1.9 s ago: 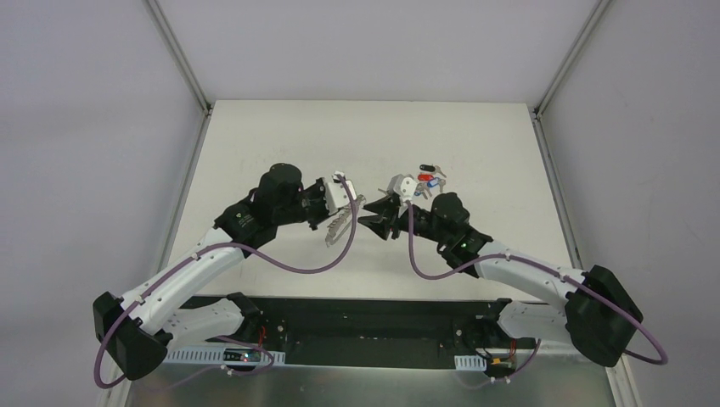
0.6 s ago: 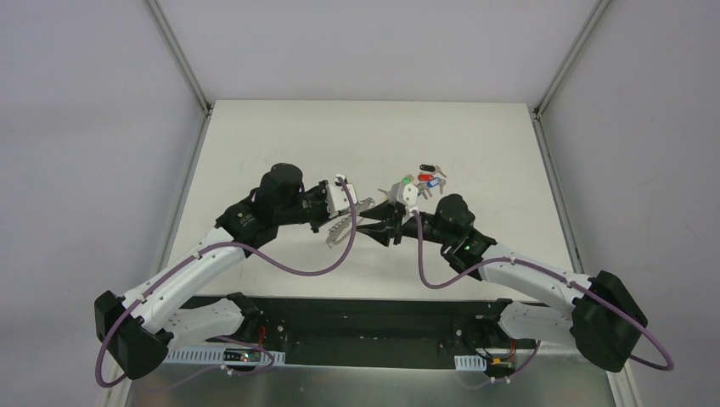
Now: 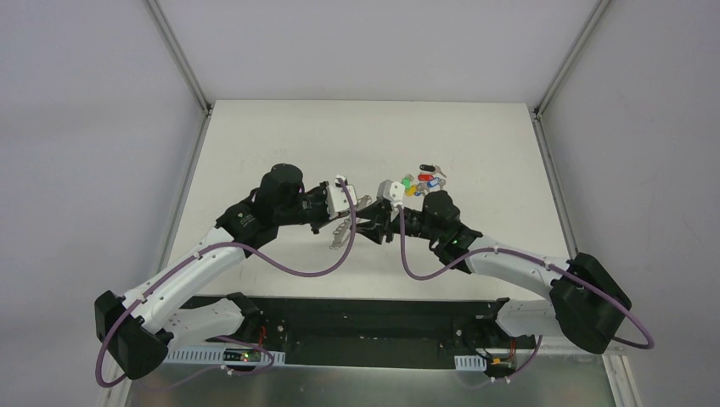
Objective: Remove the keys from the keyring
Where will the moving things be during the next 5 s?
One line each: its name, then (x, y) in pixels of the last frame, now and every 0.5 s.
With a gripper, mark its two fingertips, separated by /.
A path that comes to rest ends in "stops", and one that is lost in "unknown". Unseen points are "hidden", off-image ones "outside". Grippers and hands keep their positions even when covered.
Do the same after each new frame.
metal keyring plate with small rings: (350, 223) (355, 224) (353, 225) (355, 230) (354, 234) (352, 235) (351, 233) (352, 229) (358, 232) (360, 238) (361, 238)
robot's left gripper: (349, 210)/(349, 211) (348, 209)/(349, 210) (349, 210)/(349, 211) (353, 219)/(354, 220) (354, 221)/(354, 222) (354, 221)/(354, 223) (354, 219)/(354, 220) (361, 221)/(361, 222) (360, 219)/(360, 220) (358, 223)/(358, 225) (358, 226)/(358, 228)
robot's right gripper: (350, 226)/(353, 214) (348, 216)/(349, 212) (351, 217)/(351, 216) (355, 227)/(355, 227) (358, 231)/(358, 231) (353, 231)/(353, 231) (353, 228)/(353, 228) (352, 219)/(352, 219) (361, 220)/(361, 220) stops

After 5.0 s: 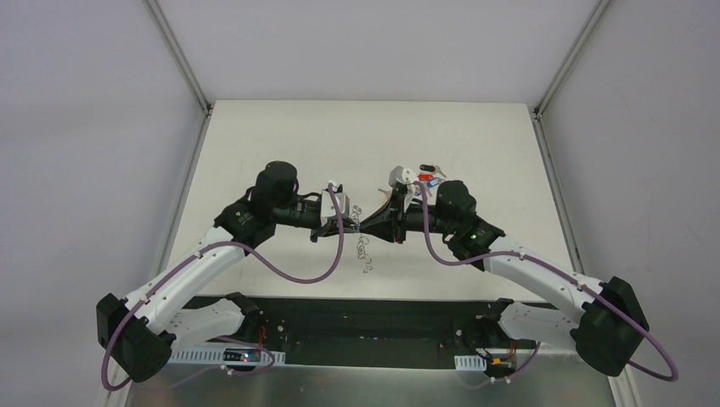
metal keyring plate with small rings: (361, 238) (361, 241) (359, 244) (357, 249) (353, 247) (355, 239) (354, 222) (362, 211) (366, 206) (368, 209) (372, 212)
key with blue tag: (356, 227) (356, 229) (356, 231) (357, 232) (354, 231) (355, 225) (361, 208) (365, 195) (369, 187) stops
robot's left gripper: (358, 226)/(358, 228) (357, 227)/(357, 228) (357, 229)/(357, 230) (358, 229)/(358, 231) (358, 228)/(358, 229) (361, 222)/(361, 223) (366, 207)/(366, 209) (371, 197)/(371, 198) (375, 190)/(375, 191) stops
robot's right gripper: (359, 227)/(360, 224) (359, 234)/(360, 229) (358, 234)/(358, 234) (361, 237)/(361, 237) (356, 235)/(356, 235) (357, 229)/(357, 229) (360, 214)/(360, 214) (363, 202)/(363, 201) (365, 192)/(365, 192) (371, 194)/(371, 194) (374, 191)/(374, 191)

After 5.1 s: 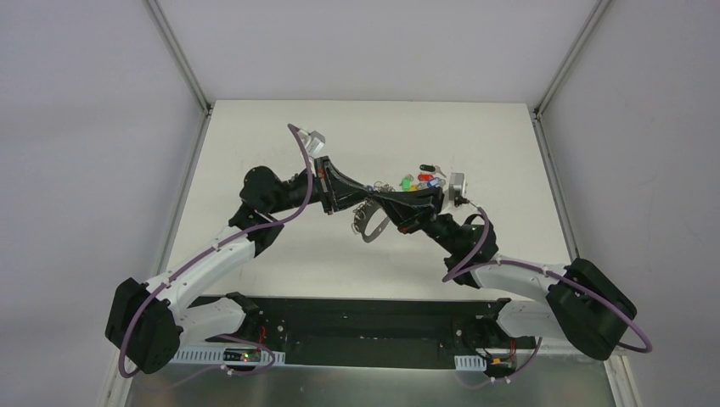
metal keyring plate with small rings: (374, 212) (375, 208) (372, 196) (368, 187) (361, 212) (355, 238) (353, 248) (354, 253) stops
key with blue tag: (368, 189) (366, 187) (362, 183) (361, 189) (358, 212) (351, 233) (350, 240) stops
robot's left gripper: (374, 191)/(374, 192) (371, 189)/(372, 190) (368, 179)/(369, 180) (369, 183)/(369, 184) (359, 203)/(360, 204) (353, 229)/(353, 230) (354, 237)/(354, 239) stops
robot's right gripper: (375, 190)/(375, 190) (373, 185)/(373, 185) (370, 172)/(370, 172) (366, 163)/(366, 163) (366, 187)/(373, 182) (376, 210)/(385, 199) (369, 228)/(373, 214) (366, 240)/(367, 227) (360, 242)/(361, 231) (361, 246)/(362, 236) (355, 241)/(355, 241)

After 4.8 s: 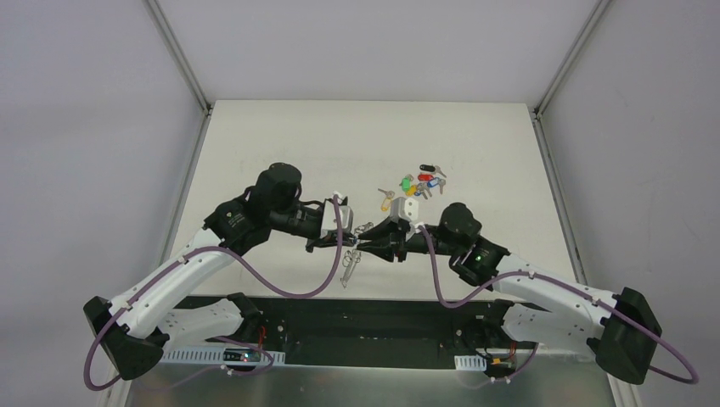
metal keyring plate with small rings: (356, 253) (360, 252) (360, 254) (356, 255) (355, 253) (355, 251) (354, 248) (354, 245) (355, 241) (359, 234) (363, 227)
key with blue tag: (353, 242) (353, 241) (353, 241) (354, 240) (355, 238) (356, 235) (360, 232) (364, 228) (368, 225) stops
robot's left gripper: (357, 240)/(356, 242) (355, 237)/(354, 239) (355, 237)/(355, 239) (355, 237)/(354, 238) (355, 237)/(355, 239) (359, 234)/(358, 235) (361, 236)/(361, 238) (368, 235)/(368, 236) (374, 224)/(374, 225) (379, 217)/(378, 218) (380, 210)/(380, 211)
robot's right gripper: (357, 245)/(358, 237) (359, 240)/(359, 240) (359, 243)/(359, 242) (354, 244)/(354, 244) (354, 245)/(354, 244) (356, 242)/(356, 241) (357, 243)/(357, 243) (361, 243)/(361, 243) (366, 230)/(366, 229) (369, 222)/(369, 222) (372, 212)/(373, 212)

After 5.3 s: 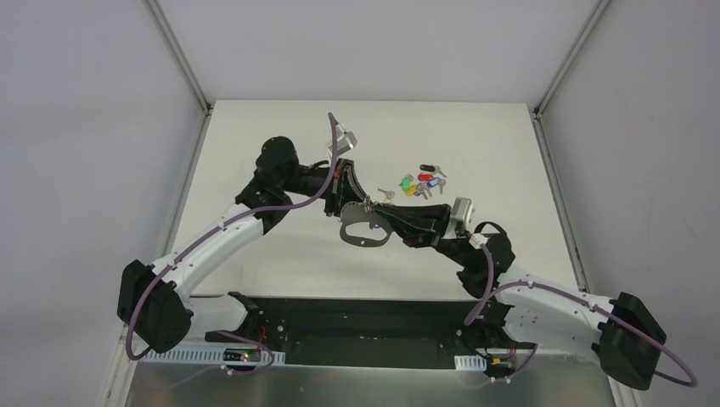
metal keyring plate with small rings: (366, 224) (366, 228) (366, 234) (366, 239) (366, 237) (366, 239) (367, 241) (364, 239) (359, 234) stops
key with blue tag: (375, 225) (370, 228) (365, 231) (360, 235) (358, 235) (356, 236) (354, 236) (353, 236) stops
robot's left gripper: (381, 213)/(381, 213) (379, 215)/(379, 216) (369, 224)/(369, 225) (365, 228)/(365, 229) (364, 228)/(364, 229) (363, 229)/(363, 230) (361, 226)/(362, 227) stops
robot's right gripper: (377, 204)/(377, 204) (378, 201)/(378, 201) (387, 204)/(390, 198) (376, 226)/(378, 218) (366, 236)/(367, 228) (360, 235)/(361, 231) (366, 232)/(366, 232) (368, 245)/(370, 231) (363, 229)/(366, 218) (355, 231)/(358, 222) (356, 226)/(356, 226)

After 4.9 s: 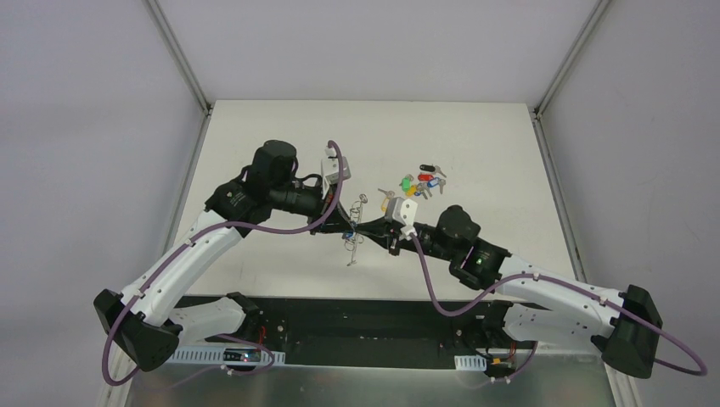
metal keyring plate with small rings: (356, 229) (362, 236) (356, 231) (356, 234) (360, 232) (370, 232) (393, 220) (434, 206) (461, 199) (468, 202) (450, 216)
key with blue tag: (348, 236) (349, 235) (347, 234) (347, 236) (349, 234) (347, 230) (351, 222) (375, 213) (388, 198) (395, 190) (395, 190)
robot's left gripper: (357, 227)/(357, 228) (358, 225)/(359, 226) (356, 224)/(357, 225) (356, 225)/(357, 226) (356, 224)/(356, 225) (358, 226)/(358, 227) (350, 210)/(351, 210) (383, 204)/(384, 205) (364, 188)/(392, 193) (319, 191)/(352, 195) (261, 172)/(301, 169)
robot's right gripper: (356, 226)/(356, 226) (364, 233)/(364, 233) (366, 235)/(368, 227) (357, 232)/(360, 223) (358, 224)/(358, 224) (366, 226)/(366, 226) (391, 210)/(391, 210) (446, 201)/(446, 201) (487, 181)/(487, 181) (474, 173)/(500, 194) (490, 140)/(518, 159)

